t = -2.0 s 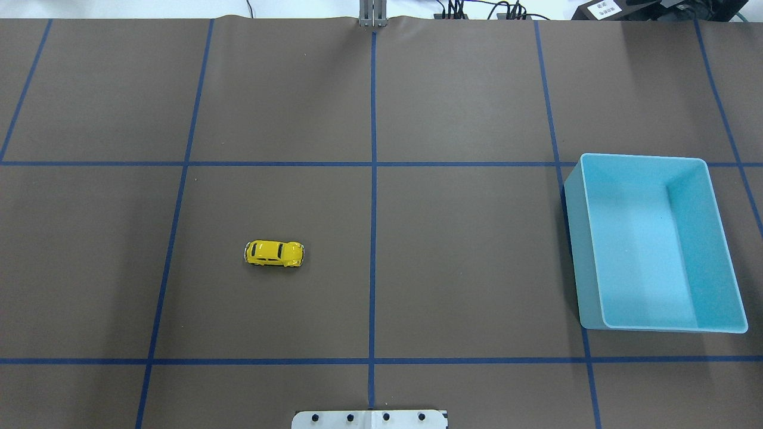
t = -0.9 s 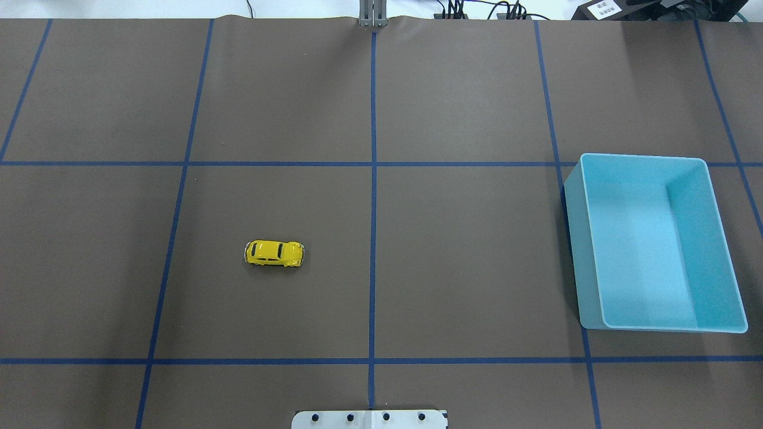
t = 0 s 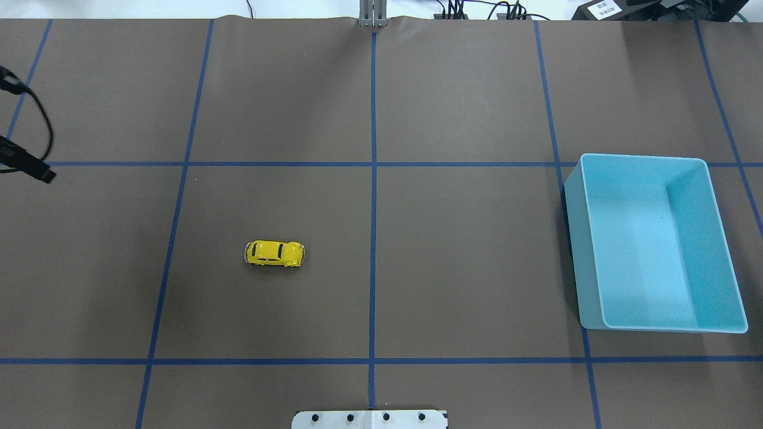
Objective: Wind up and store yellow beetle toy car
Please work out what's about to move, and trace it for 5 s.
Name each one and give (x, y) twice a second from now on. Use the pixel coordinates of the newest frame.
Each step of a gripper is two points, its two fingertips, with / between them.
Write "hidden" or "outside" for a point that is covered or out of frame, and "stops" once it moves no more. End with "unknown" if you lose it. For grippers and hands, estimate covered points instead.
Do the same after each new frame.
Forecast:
robot's left gripper: outside/(37, 175) (132, 182)/(162, 212) (193, 202)/(210, 245) (214, 194)/(217, 242) (255, 203)/(249, 249) (276, 235)/(270, 280) (285, 243)/(281, 288) (294, 235)/(285, 279) (291, 238)/(284, 276) (292, 238)/(285, 271) (293, 238)/(288, 263)

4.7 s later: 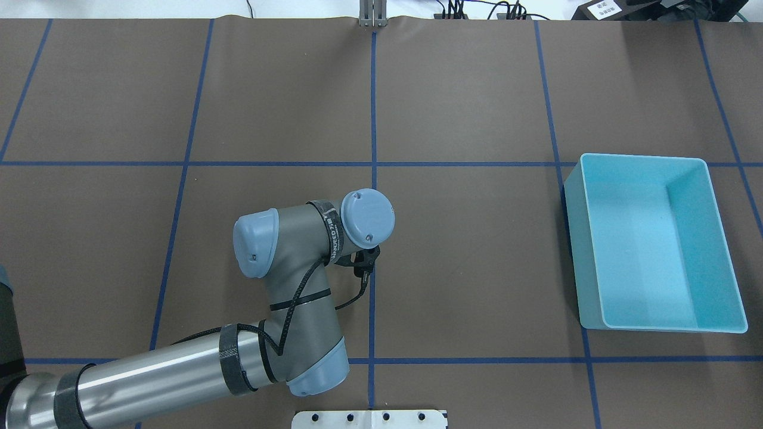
yellow beetle toy car: hidden hidden hidden hidden (246, 194) (217, 206) (202, 211) (189, 216) (187, 211) (186, 205) (187, 203)
robot's left gripper: (293, 238)/(286, 268) (293, 239)/(288, 263) (289, 224)/(285, 248) (267, 179)/(263, 204) (255, 181)/(252, 205) (234, 192)/(229, 215) (216, 198)/(209, 220) (201, 204)/(194, 226) (201, 193)/(194, 216) stops

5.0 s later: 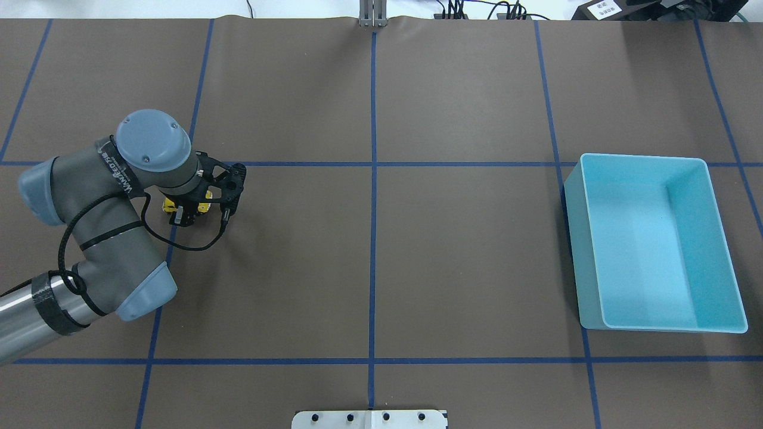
yellow beetle toy car: (187, 203) (180, 205) (170, 209) (163, 212) (159, 216) (157, 218) (151, 219) (142, 220) (133, 220) (125, 221) (125, 222)
robot's left gripper: (203, 189)/(196, 211) (198, 191)/(191, 213) (188, 195)/(181, 218) (181, 199)/(174, 221) (180, 204)/(173, 226) (177, 204)/(170, 226) (170, 204)/(162, 226) (163, 206)/(155, 228) (153, 206)/(145, 228) (146, 208)/(137, 230) (139, 209)/(130, 231)

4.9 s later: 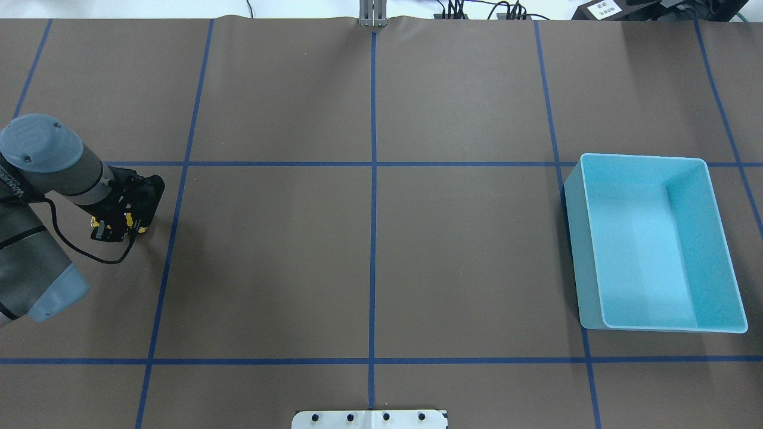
yellow beetle toy car: (119, 222) (140, 223) (160, 224) (201, 228) (363, 245) (483, 258) (540, 265) stops
robot's left gripper: (141, 209)/(132, 231) (134, 208)/(124, 229) (130, 207)/(120, 232) (132, 198)/(115, 237) (131, 197)/(114, 236) (128, 195)/(112, 234) (122, 187)/(107, 226) (73, 157)/(79, 197) outside/(25, 175) outside outside
robot's right gripper: outside outside outside outside outside outside outside outside (758, 163)/outside (696, 166)/(735, 143) (600, 230)/(622, 185)

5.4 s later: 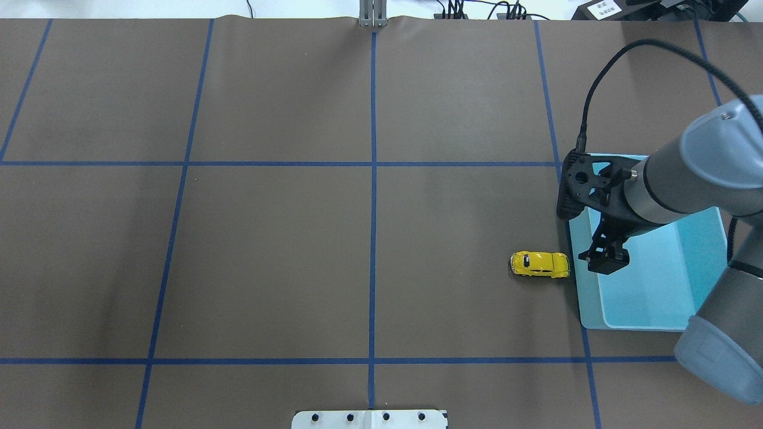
yellow beetle toy car: (540, 265) (540, 265) (540, 265) (540, 265) (540, 265) (540, 265) (541, 263) (544, 247) (598, 226) (665, 238) (665, 242)
robot's right gripper: (582, 256)/(586, 205) (547, 269)/(546, 223) (542, 283)/(539, 238) (539, 286)/(535, 241) (543, 289)/(539, 245) (541, 291)/(538, 248) (534, 277)/(532, 255) (541, 256)/(539, 233) (614, 231)/(605, 206) (671, 249)/(660, 226) (662, 249)/(654, 227)

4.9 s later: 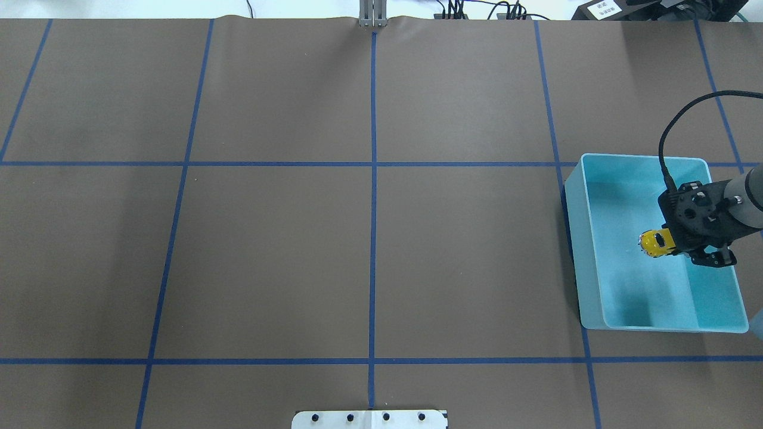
yellow beetle toy car: (669, 241) (654, 245) (644, 250) (635, 255) stops
robot's right gripper: (667, 249)/(658, 227) (648, 257)/(641, 236) (640, 264)/(633, 243) (643, 271)/(629, 230) (666, 237)/(660, 190) (742, 173)/outside outside outside outside outside outside

